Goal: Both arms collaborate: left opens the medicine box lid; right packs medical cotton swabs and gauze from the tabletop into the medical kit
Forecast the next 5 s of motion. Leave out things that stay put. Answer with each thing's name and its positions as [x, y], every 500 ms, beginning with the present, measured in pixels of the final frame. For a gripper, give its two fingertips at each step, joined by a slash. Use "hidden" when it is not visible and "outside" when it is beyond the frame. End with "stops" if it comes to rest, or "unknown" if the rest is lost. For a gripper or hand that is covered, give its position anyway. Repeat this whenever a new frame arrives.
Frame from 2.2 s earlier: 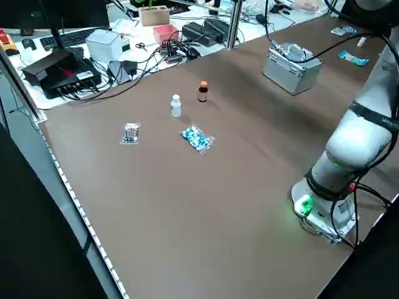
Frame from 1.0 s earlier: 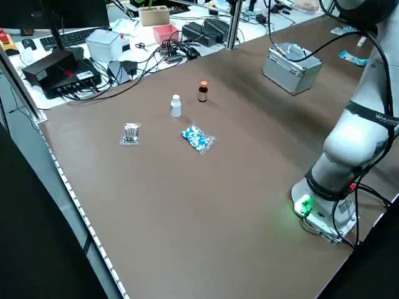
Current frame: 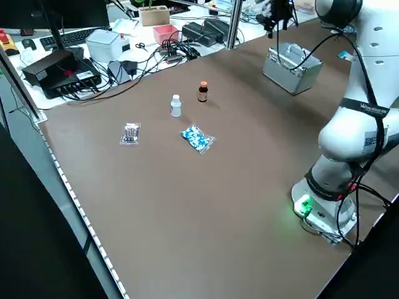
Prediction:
left gripper: [271, 38]/[285, 29] [279, 44]/[291, 36] [288, 50]/[298, 43] [290, 50]/[298, 45] [292, 50]/[297, 46] [293, 49]/[296, 47] [291, 47]/[294, 45] [288, 46]/[291, 44] [282, 47]/[286, 44] [276, 48]/[282, 45] [261, 35]/[271, 32]

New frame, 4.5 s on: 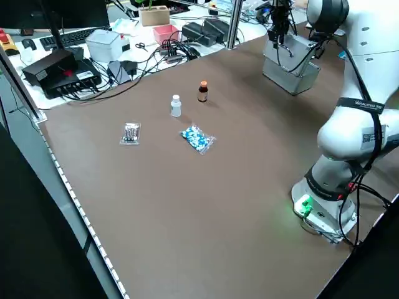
left gripper: [276, 48]/[281, 45] [260, 34]/[270, 31] [250, 25]/[264, 23] outside outside outside outside outside outside outside outside

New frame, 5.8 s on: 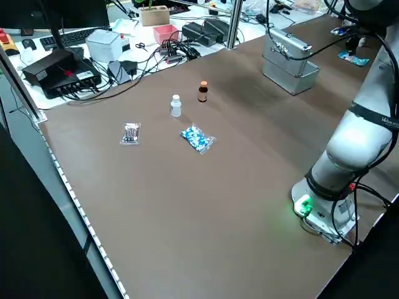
blue cotton swab packet: [353, 59] [353, 59] [353, 59] [352, 58] [350, 57] [339, 47] [332, 40] hidden hidden hidden hidden
right gripper: [348, 54]/[354, 56] [349, 55]/[353, 57] [350, 57]/[352, 57] [349, 56]/[352, 57] [348, 54]/[350, 55] [338, 44]/[340, 45] [328, 39]/[330, 39] [317, 43]/[320, 44] [306, 47]/[310, 48] [301, 44]/[306, 46] [306, 31]/[313, 32]

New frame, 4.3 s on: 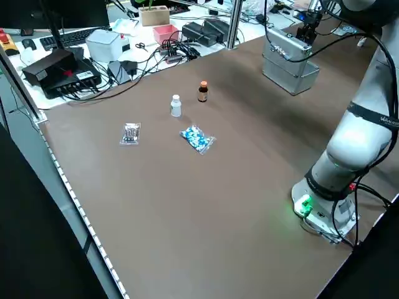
right gripper: [299, 50]/[304, 51] [305, 33]/[311, 34] [305, 38]/[310, 39] [304, 47]/[307, 48] [305, 52]/[307, 52] [305, 53]/[307, 53] [304, 52]/[307, 53] [303, 49]/[308, 49] [302, 42]/[309, 43] outside outside

